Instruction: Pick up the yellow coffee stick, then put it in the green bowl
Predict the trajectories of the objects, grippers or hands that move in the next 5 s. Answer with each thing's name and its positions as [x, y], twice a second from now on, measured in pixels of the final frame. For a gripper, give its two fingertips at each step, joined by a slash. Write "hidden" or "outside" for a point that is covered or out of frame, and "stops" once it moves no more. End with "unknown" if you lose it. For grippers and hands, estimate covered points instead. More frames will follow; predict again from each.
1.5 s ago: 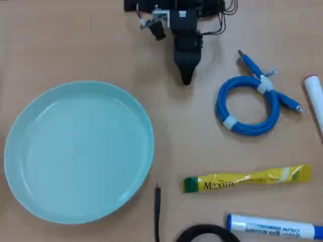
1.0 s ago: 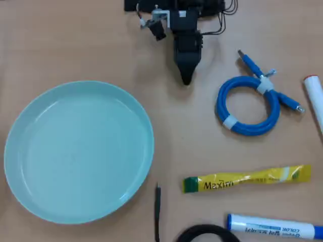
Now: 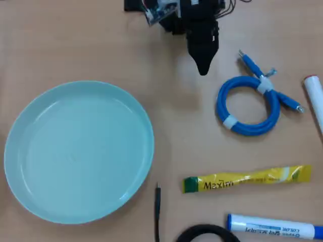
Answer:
yellow coffee stick: [247, 178] [247, 178] [247, 178] [247, 178] [247, 178] [247, 178] [247, 178] [247, 178] [245, 173] [241, 164] [239, 152]
gripper: [205, 76]/[204, 69] [230, 80]/[225, 72] [247, 131]/[241, 119] [256, 166]/[245, 142] [256, 177]/[246, 153] [262, 194]/[252, 171] [260, 196]/[251, 173] [258, 194]/[251, 175] [253, 180]/[252, 178] [243, 172]/[242, 170] [238, 155]/[238, 152]

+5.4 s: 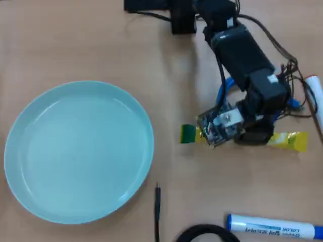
yellow coffee stick: [244, 137] [242, 93] [202, 90] [161, 87] [124, 88] [109, 105] [99, 125] [92, 141] [90, 146] [84, 153] [83, 155]
gripper: [247, 139]/[247, 137] [242, 103]/[242, 101] [188, 69]/[189, 68] [140, 80]/[142, 79] [117, 94]/[119, 94] [105, 111]/[108, 110] [94, 132]/[96, 131] [89, 148]/[92, 147] [88, 151]/[90, 150] [80, 161]/[87, 158] [68, 148]/[103, 132]

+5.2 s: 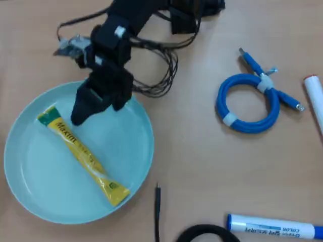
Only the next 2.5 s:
gripper: [76, 129]/[111, 111] [117, 111]/[146, 88] [161, 103]/[177, 82] [184, 88]/[184, 88] [184, 80]/[184, 80] [184, 77]/[184, 77]

